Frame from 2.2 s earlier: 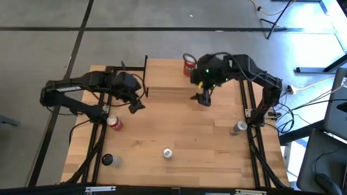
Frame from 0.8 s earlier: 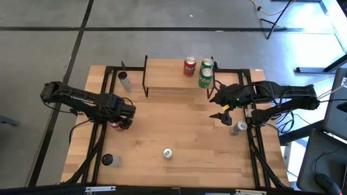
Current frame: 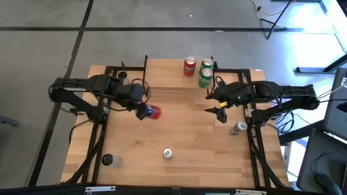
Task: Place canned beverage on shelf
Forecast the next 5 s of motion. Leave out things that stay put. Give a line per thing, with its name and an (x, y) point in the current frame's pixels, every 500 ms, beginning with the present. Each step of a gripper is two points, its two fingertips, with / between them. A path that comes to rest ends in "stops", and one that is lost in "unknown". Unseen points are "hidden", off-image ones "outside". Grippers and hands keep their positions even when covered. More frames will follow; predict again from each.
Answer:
red soda can: (151, 112) (165, 111) (178, 110) (180, 110) (183, 106) (185, 98) (187, 89) (189, 80) (190, 76) stops
robot's left gripper: (143, 108)/(149, 114) (175, 104)/(178, 113) (172, 102)/(175, 112) (175, 100)/(178, 110) (181, 96)/(185, 106) (187, 84)/(190, 93) (193, 73)/(196, 82) (193, 68)/(195, 76) (193, 67)/(195, 77) (188, 61)/(192, 73) (173, 94)/(175, 108)
robot's right gripper: (205, 110)/(206, 99) (193, 104)/(193, 104) (193, 104)/(193, 103) (188, 111)/(188, 111) (186, 113)/(186, 113) (207, 97)/(207, 97) (218, 94)/(218, 94) (218, 92)/(218, 92) (218, 92)/(218, 92) (216, 92)/(216, 92) (208, 101)/(209, 99)

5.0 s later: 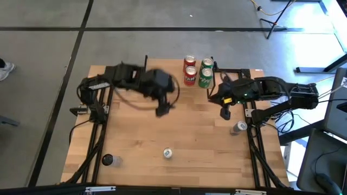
slim silver and blue can: (168, 153) (168, 153) (168, 153) (168, 153) (168, 153) (168, 153) (168, 153) (168, 153) (168, 152) (169, 141) (169, 100)
robot's left gripper: (173, 94)/(175, 108) (156, 120)/(157, 136) (146, 130)/(146, 147) (157, 138)/(160, 152) (160, 140)/(165, 152) (155, 141)/(162, 151) (165, 142)/(170, 153) (167, 145)/(171, 157) (168, 147)/(172, 159) (171, 142)/(174, 150) (174, 95)/(176, 102)
robot's right gripper: (208, 101)/(209, 99) (186, 123)/(186, 109) (189, 144)/(191, 129) (207, 158)/(209, 142) (215, 164)/(215, 149) (216, 165)/(215, 149) (217, 164)/(215, 149) (217, 164)/(216, 149) (217, 164)/(216, 149) (220, 156)/(218, 141) (216, 112)/(219, 99)

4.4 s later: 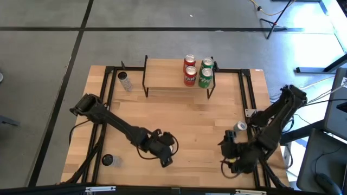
slim silver and blue can: (169, 150) (169, 108) (170, 73) (174, 62) (174, 64) stops
slim silver and blue can: (239, 128) (239, 128) (239, 128) (239, 128) (239, 128) (239, 128) (237, 128) (234, 128) (231, 128) (225, 131) (218, 135)
robot's left gripper: (170, 145)/(173, 153) (175, 106)/(177, 114) (171, 64)/(173, 70) (176, 58)/(177, 64) (178, 61)/(179, 68) (178, 53)/(179, 63) (174, 60)/(176, 71) (177, 64)/(178, 75) (178, 69)/(179, 80) (184, 98)/(185, 110) (175, 132)/(178, 145)
robot's right gripper: (220, 161)/(218, 145) (216, 121)/(218, 107) (214, 101)/(219, 89) (213, 104)/(218, 94) (213, 104)/(218, 94) (213, 105)/(218, 95) (233, 120)/(241, 113) (235, 131)/(245, 125) (236, 130)/(242, 126) (225, 129)/(227, 124) (222, 137)/(223, 131)

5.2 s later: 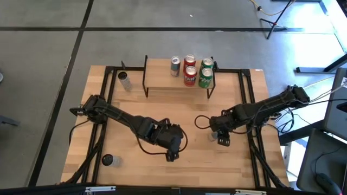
slim silver and blue can: (215, 135) (215, 136) (215, 136) (215, 136) (215, 136) (212, 128) (192, 104) (180, 85) (175, 77) stops
robot's left gripper: (176, 135)/(180, 148) (185, 134)/(189, 147) (211, 123)/(214, 136) (216, 127)/(219, 139) (216, 130)/(219, 141) (216, 129)/(218, 135) (193, 103)/(194, 110) (181, 80)/(181, 86) (175, 68)/(176, 74) (175, 70)/(176, 75) (176, 67)/(178, 76)
robot's right gripper: (219, 137)/(220, 129) (222, 141)/(223, 129) (231, 132)/(233, 121) (233, 135)/(235, 124) (232, 136)/(235, 125) (232, 136)/(234, 125) (225, 130)/(229, 119) (214, 104)/(220, 96) (213, 93)/(220, 86) (209, 97)/(216, 90) (209, 97)/(216, 90)

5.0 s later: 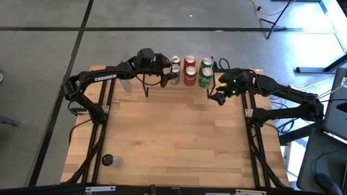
tall white can with black lid: (125, 81) (125, 81) (125, 81) (125, 81) (125, 81) (125, 81) (126, 82) (131, 82) (145, 82) (163, 76) (165, 73)
robot's left gripper: (176, 67)/(178, 76) (165, 61)/(168, 70) (131, 64)/(140, 69) (120, 72)/(130, 75) (118, 73)/(128, 76) (120, 80)/(128, 82) (123, 79)/(129, 81) (123, 77)/(128, 81) (141, 75)/(143, 81) (156, 71)/(158, 77) (161, 64)/(163, 71)
robot's right gripper: (209, 97)/(216, 90) (209, 97)/(216, 90) (209, 97)/(215, 90) (209, 99)/(215, 91) (210, 100)/(215, 92) (209, 99)/(215, 92) (209, 99)/(214, 91) (202, 93)/(205, 85) (192, 82)/(194, 78) (179, 74)/(179, 74) (175, 80)/(175, 80)

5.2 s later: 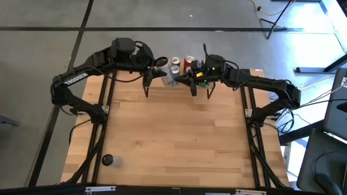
tall white can with black lid: (165, 72) (158, 69) stops
robot's left gripper: (163, 64)/(166, 71) (153, 62)/(157, 68) (159, 59)/(163, 65) (157, 61)/(161, 67) (158, 58)/(163, 66) (152, 43)/(158, 51) (150, 82)/(154, 90) (150, 120)/(156, 126) (143, 151)/(151, 157) (107, 165)/(118, 172) (105, 164)/(120, 168)
robot's right gripper: (175, 81)/(175, 81) (183, 77)/(183, 77) (185, 81)/(185, 81) (185, 81)/(185, 81) (186, 82)/(186, 82) (186, 83)/(186, 82) (196, 92)/(196, 92) (210, 100)/(210, 100) (218, 101)/(218, 101) stops

